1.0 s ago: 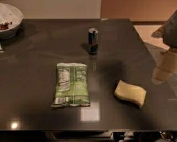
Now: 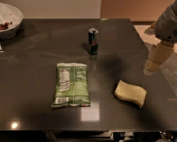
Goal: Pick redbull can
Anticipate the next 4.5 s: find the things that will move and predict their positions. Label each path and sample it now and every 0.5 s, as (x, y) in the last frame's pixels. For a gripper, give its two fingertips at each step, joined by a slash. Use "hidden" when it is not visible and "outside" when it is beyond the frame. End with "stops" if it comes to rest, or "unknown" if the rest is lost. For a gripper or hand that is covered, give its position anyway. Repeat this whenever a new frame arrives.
Red Bull can: (93, 41) (93, 41) (93, 41) (93, 41) (93, 41) (93, 41) (93, 41) (93, 41) (93, 41) (94, 36)
robot gripper: (147, 73)/(146, 32) (134, 64)/(135, 29) (120, 57)/(124, 26) (109, 54)/(114, 26) (101, 52)/(108, 26) (96, 49)/(103, 27) (91, 46)/(97, 28) (88, 43)/(94, 30) (89, 40)/(92, 33) (90, 34)/(93, 27)

